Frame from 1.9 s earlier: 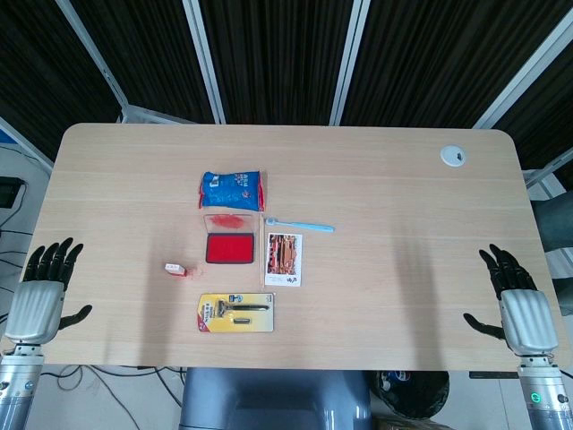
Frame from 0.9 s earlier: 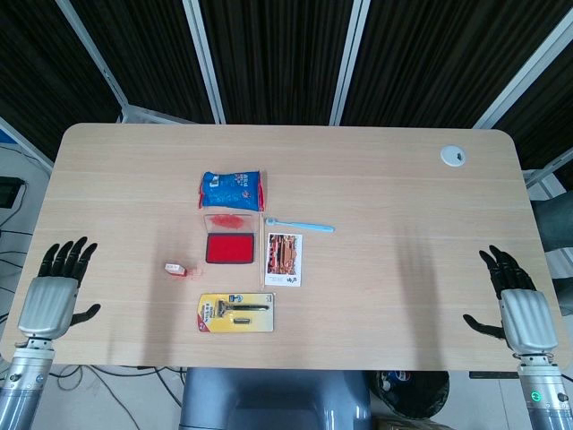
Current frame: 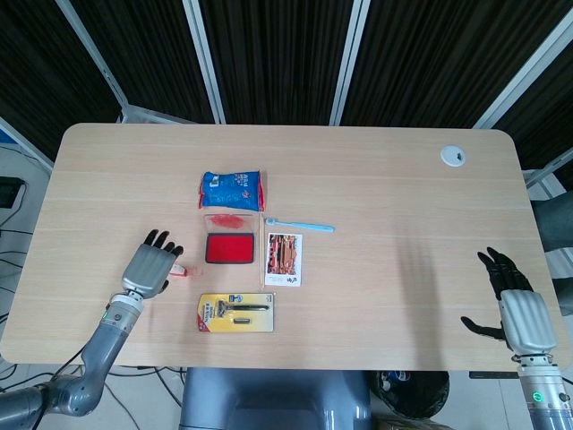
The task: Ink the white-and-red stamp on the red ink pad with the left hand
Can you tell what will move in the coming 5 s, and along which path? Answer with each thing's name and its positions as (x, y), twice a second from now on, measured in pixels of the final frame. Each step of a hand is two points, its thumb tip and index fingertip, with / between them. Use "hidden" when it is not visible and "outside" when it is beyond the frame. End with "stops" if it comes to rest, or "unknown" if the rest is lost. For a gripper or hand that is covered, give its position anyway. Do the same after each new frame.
white-and-red stamp: (176, 270) (176, 270) (176, 270) (176, 270) (176, 269) (182, 258) (197, 246) hidden hidden hidden hidden
left robot hand: (167, 281)/(182, 249) (172, 277)/(184, 250) (173, 275)/(184, 254) (173, 274)/(183, 256) (173, 273)/(181, 257) (179, 263)/(186, 247) (194, 252)/(202, 237) (211, 250)/(219, 237) (218, 249)/(225, 237) (222, 249)/(228, 238) (223, 251)/(229, 239)

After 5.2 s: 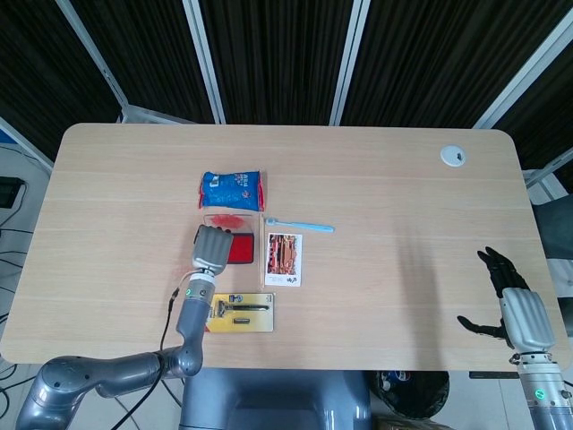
left robot hand: (223, 252)/(229, 240) (222, 252)/(228, 240) (220, 251)/(227, 239) (221, 252)/(227, 241) (219, 251)/(226, 239) (202, 253)/(210, 240) (179, 265)/(188, 249) (178, 270)/(186, 255) (180, 271)/(189, 256) (179, 271)/(188, 252) (179, 271)/(188, 244)

